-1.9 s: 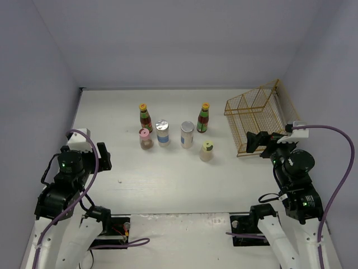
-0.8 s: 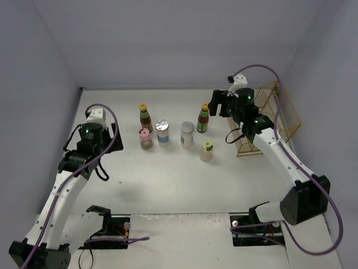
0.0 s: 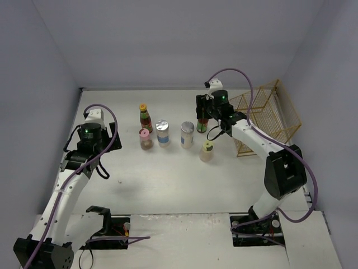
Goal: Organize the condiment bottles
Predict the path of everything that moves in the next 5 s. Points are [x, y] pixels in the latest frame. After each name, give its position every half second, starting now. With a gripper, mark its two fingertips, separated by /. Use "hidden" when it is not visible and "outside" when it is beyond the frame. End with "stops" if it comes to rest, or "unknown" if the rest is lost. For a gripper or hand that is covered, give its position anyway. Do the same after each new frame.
yellow-capped sauce bottle: [203, 119] [203, 119] [205, 114] [216, 91] [262, 77] [284, 77] [279, 85] [273, 91] [268, 101] [267, 103] hidden
right gripper: [199, 118]/[208, 118] [202, 118]/[207, 115] [203, 112]/[209, 110] [215, 92]/[221, 90] [258, 74]/[268, 75] [280, 72]/[290, 74] [275, 79]/[286, 81] [269, 84]/[279, 86] [264, 93]/[275, 95] [263, 95]/[274, 98] [262, 98]/[273, 100]

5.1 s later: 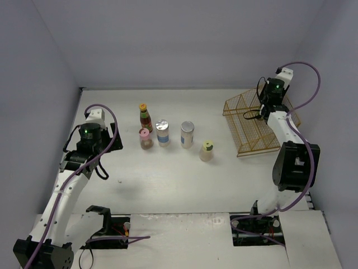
yellow-capped sauce bottle: [145, 119] [145, 119] [145, 119] [145, 119] [145, 119] [145, 119] [148, 116] [192, 87] [247, 79] hidden hidden
left gripper: [91, 118]/[112, 123] [91, 118]/[112, 123] [90, 118]/[112, 123] [88, 119]/[110, 123] [88, 119]/[110, 123] [88, 119]/[110, 123] [89, 113]/[112, 118] [92, 100]/[117, 104] [94, 104]/[120, 108] stops
right gripper: [261, 99]/[272, 101] [256, 95]/[284, 102] [226, 96]/[250, 101] [169, 115]/[181, 111] [146, 123]/[157, 118] [145, 120]/[151, 116] [146, 116]/[153, 113] [189, 90]/[197, 88] [247, 86]/[258, 87] [268, 96]/[280, 100] [274, 103]/[286, 107]

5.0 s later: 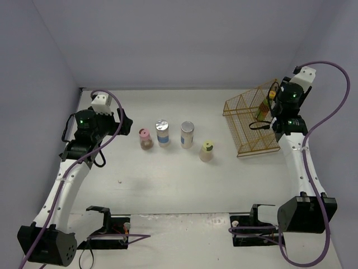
silver-lidded shaker with blue label: [187, 134] [187, 134] [187, 134] [187, 134] [187, 134] [187, 134] [187, 134] [187, 134] [188, 133] [199, 120] [243, 93]
right gripper: [274, 103]/[286, 106] [272, 110]/[284, 114] [272, 113]/[284, 116] [268, 117]/[282, 120] [266, 111]/[289, 119] [243, 110]/[260, 116] [207, 131]/[220, 131] [190, 141]/[202, 138] [186, 137]/[195, 134] [194, 125]/[204, 123] [233, 95]/[250, 98]

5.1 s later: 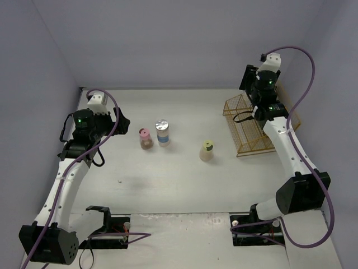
silver-lidded shaker with blue label: [251, 87] [255, 96] [254, 104] [253, 107] hidden [252, 113] stops
silver-lidded shaker with blue label: [163, 133] [163, 133] [163, 133] [163, 133] [163, 133] [163, 133] [163, 133] [168, 129] [208, 112] [257, 109] [262, 118]
right gripper: [241, 89]/[258, 93] [246, 97]/[262, 101] [244, 104]/[262, 108] [243, 105]/[263, 110] [234, 105]/[246, 108] [197, 116]/[210, 115] [167, 138]/[177, 133] [168, 134]/[176, 130] [202, 117]/[214, 116] [247, 107]/[265, 112] [254, 114]/[271, 120]

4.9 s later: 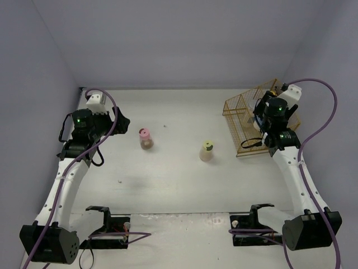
silver-lidded shaker with blue label: [262, 118] hidden hidden hidden [260, 129] stops
yellow-lidded spice jar: [206, 151] [206, 151] [206, 151] [206, 151] [206, 151] [206, 151] [207, 151] [215, 133] [231, 101] [235, 104] [237, 110]
right gripper: [254, 113]/[271, 119] [252, 120]/[269, 126] [250, 126]/[268, 132] [246, 124]/[272, 133] [242, 125]/[263, 133] [211, 142]/[223, 142] [202, 152]/[213, 149] [211, 134]/[221, 133] [225, 103]/[236, 105] [230, 105]/[241, 107] [231, 110]/[242, 112]

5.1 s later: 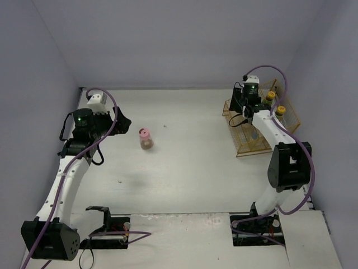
pink-lidded spice jar: [146, 139] [146, 139] [146, 139] [146, 139] [148, 138] [168, 127] [224, 111] [243, 127] [243, 127] [246, 130] [244, 138]
right gripper: [230, 110]/[242, 113] [217, 112]/[233, 114] [186, 124]/[197, 122] [150, 149]/[159, 142] [148, 145]/[156, 139] [168, 133]/[176, 130] [220, 117]/[230, 118] [238, 128]/[250, 131] [238, 127]/[250, 131] [241, 130]/[253, 133] [238, 137]/[250, 141]

